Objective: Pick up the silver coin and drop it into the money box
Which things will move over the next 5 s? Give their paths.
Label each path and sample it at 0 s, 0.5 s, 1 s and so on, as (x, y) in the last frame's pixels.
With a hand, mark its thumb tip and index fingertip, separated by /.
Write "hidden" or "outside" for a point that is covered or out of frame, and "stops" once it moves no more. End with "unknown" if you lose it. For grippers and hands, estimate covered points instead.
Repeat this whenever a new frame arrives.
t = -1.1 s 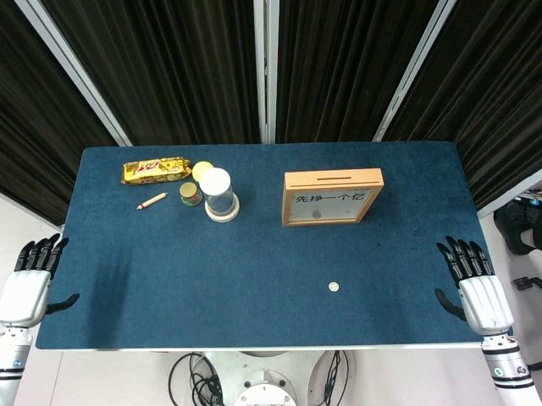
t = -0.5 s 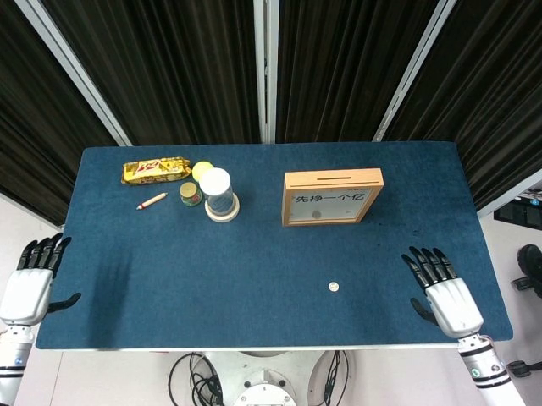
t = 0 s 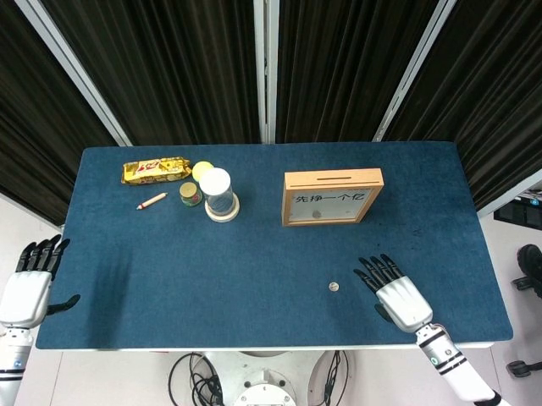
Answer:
silver coin: (334, 287) (334, 287) (334, 287) (334, 287) (334, 287) (335, 287) (335, 287) hidden (344, 293) stops
left robot hand: (80, 296)/(69, 239) (76, 296)/(64, 239) stops
right robot hand: (376, 305)/(354, 271) (354, 302)/(340, 277) (346, 300)/(333, 280) (344, 298)/(332, 280) (342, 296)/(331, 281) (341, 295)/(332, 281) (341, 293)/(333, 282) (342, 294)/(336, 282) (346, 297)/(340, 286) stops

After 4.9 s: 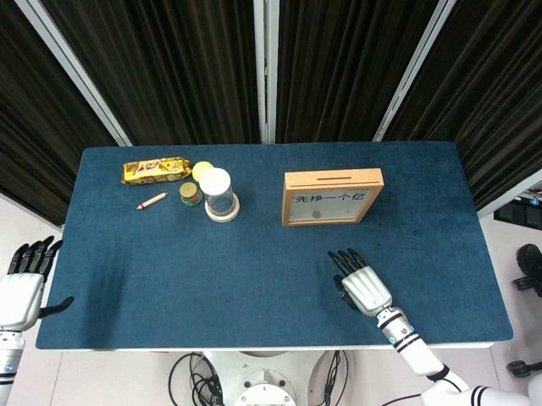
silver coin: (343, 294) (342, 294) (338, 278) (329, 237) (319, 194) (328, 172) (335, 171) (340, 179) (340, 180) (335, 188) (323, 214)
left robot hand: (74, 298)/(62, 241) (73, 298)/(61, 241) (73, 298)/(61, 241) (73, 297)/(60, 240) (72, 297)/(59, 240) (69, 296)/(56, 239) (66, 295)/(53, 238) (64, 295)/(52, 237) stops
right robot hand: (343, 297)/(340, 289) (342, 297)/(340, 290) (338, 280)/(336, 273) (331, 241)/(328, 231) (322, 198)/(319, 188) (330, 176)/(329, 167) (336, 174)/(336, 167) (342, 184)/(341, 175) (341, 184)/(340, 176) (340, 183)/(338, 169) (345, 179)/(343, 138)

